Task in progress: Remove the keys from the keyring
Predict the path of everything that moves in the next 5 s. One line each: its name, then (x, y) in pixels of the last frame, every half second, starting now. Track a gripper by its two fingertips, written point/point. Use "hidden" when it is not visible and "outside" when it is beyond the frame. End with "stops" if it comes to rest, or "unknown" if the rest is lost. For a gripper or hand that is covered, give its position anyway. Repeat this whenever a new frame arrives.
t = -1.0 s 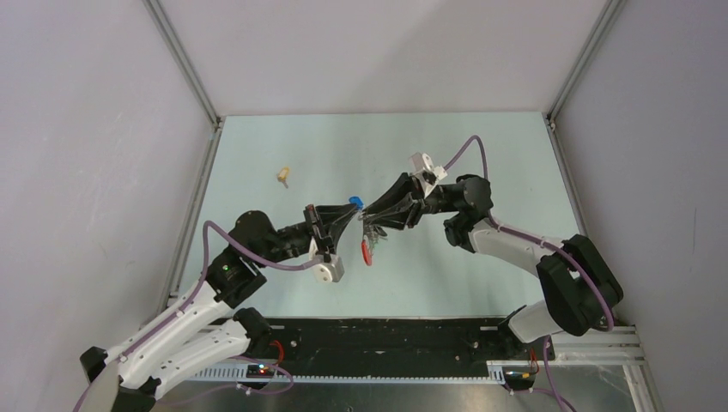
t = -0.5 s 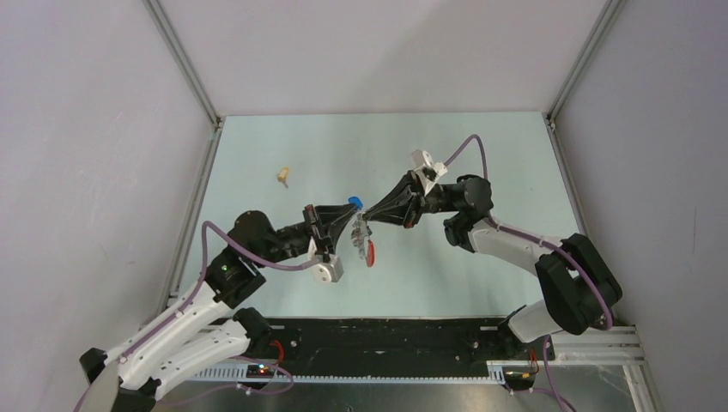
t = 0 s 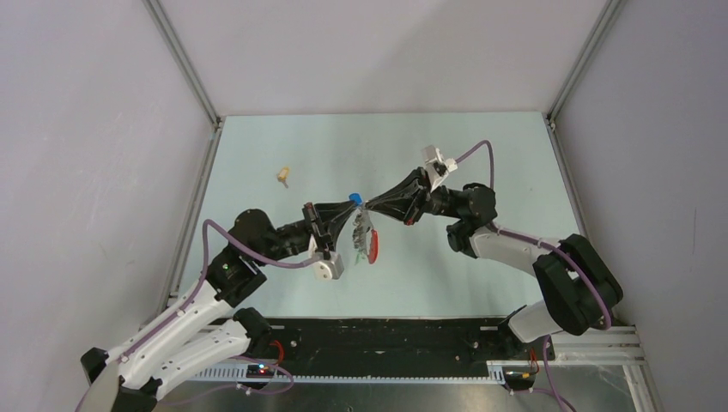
robot's right gripper: (367, 202)/(367, 202) (368, 194)/(368, 194) (367, 204)/(367, 204) (362, 216)/(362, 216) (362, 221)/(364, 209) (381, 220)/(385, 207) (365, 224)/(368, 212) (354, 223)/(356, 212) (351, 216)/(351, 216) (360, 214)/(360, 214) (361, 209)/(361, 209)

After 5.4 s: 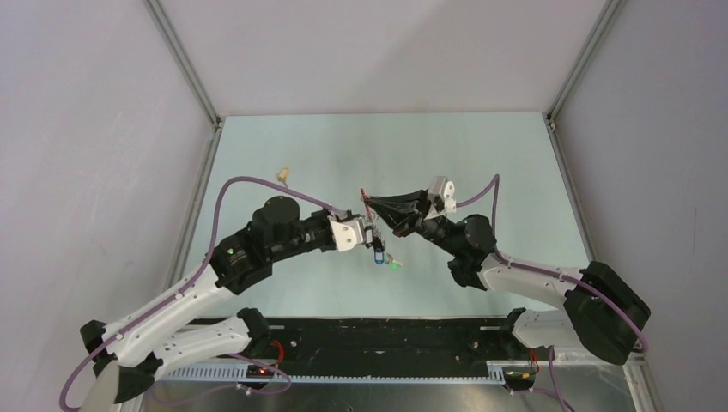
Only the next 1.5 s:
red-handled keyring with keys: (374, 229) (419, 217) (428, 216) (430, 213)
robot's left gripper: (360, 217)/(360, 217) (333, 181)/(333, 181) (293, 177)/(293, 177) (274, 169)/(302, 166)
robot's right gripper: (367, 196)/(367, 196) (418, 193)/(418, 193) (439, 199)/(439, 199) (439, 190)/(439, 190)

